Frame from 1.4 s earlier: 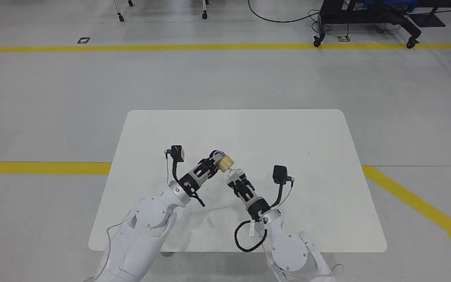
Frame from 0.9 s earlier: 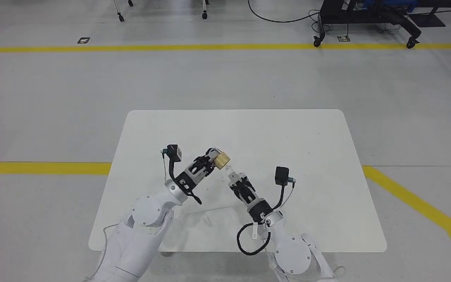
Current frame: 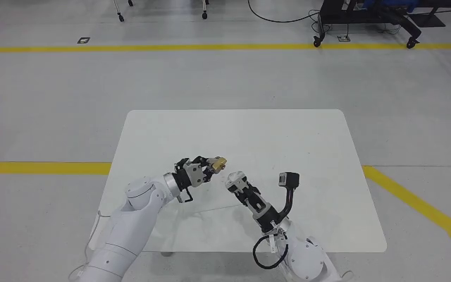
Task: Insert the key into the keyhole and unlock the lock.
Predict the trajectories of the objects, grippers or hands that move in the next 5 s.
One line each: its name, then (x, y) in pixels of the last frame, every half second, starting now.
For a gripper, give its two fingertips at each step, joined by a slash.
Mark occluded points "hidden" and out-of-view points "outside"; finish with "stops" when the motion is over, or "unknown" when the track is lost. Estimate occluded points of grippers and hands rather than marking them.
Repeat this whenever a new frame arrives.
small silver key: (225, 173) (226, 173) (227, 172) (225, 168) (221, 164) (224, 165) (224, 166) (223, 168) (223, 173) (224, 177) (225, 177)
robot's left gripper: (222, 160)/(222, 159) (225, 164)/(225, 164) (228, 167)/(228, 167) (218, 151)/(218, 151) (214, 148)/(214, 148) (218, 149)/(218, 149) (217, 149)/(217, 149) (215, 150)/(215, 150) (216, 156)/(216, 156) (215, 158)/(215, 158) (211, 157)/(211, 157)
robot's right gripper: (231, 174)/(230, 175) (223, 176)/(223, 176) (224, 170)/(224, 170) (229, 172)/(229, 172) (245, 179)/(237, 185) (224, 165)/(224, 175) (225, 166)/(224, 169) (223, 168)/(223, 168) (222, 172)/(222, 173) (222, 177)/(222, 177) (226, 175)/(226, 175)

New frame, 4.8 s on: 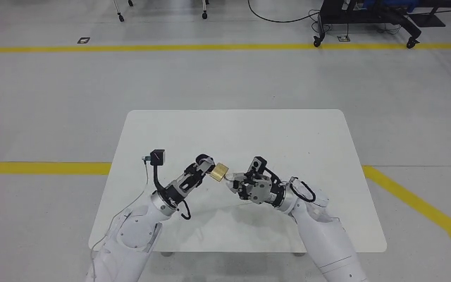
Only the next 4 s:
brass padlock: (216, 170) (216, 167) (214, 180) (215, 183) (210, 183) stops
small silver key: (225, 178) (225, 176) (222, 188) (222, 188) (218, 189) stops
robot's left gripper: (212, 158)/(213, 158) (211, 156)/(211, 156) (213, 169)/(213, 169) (215, 178)/(216, 178) (186, 164)/(214, 171) (140, 155)/(165, 157) (131, 154)/(160, 154) (84, 145)/(133, 142) (85, 145)/(133, 142)
robot's right gripper: (225, 176)/(224, 177) (236, 163)/(227, 181) (267, 159)/(244, 189) (267, 159)/(244, 189) (267, 159)/(244, 189) (267, 159)/(244, 189) (270, 157)/(246, 186) (299, 163)/(300, 164) (338, 161)/(368, 165)

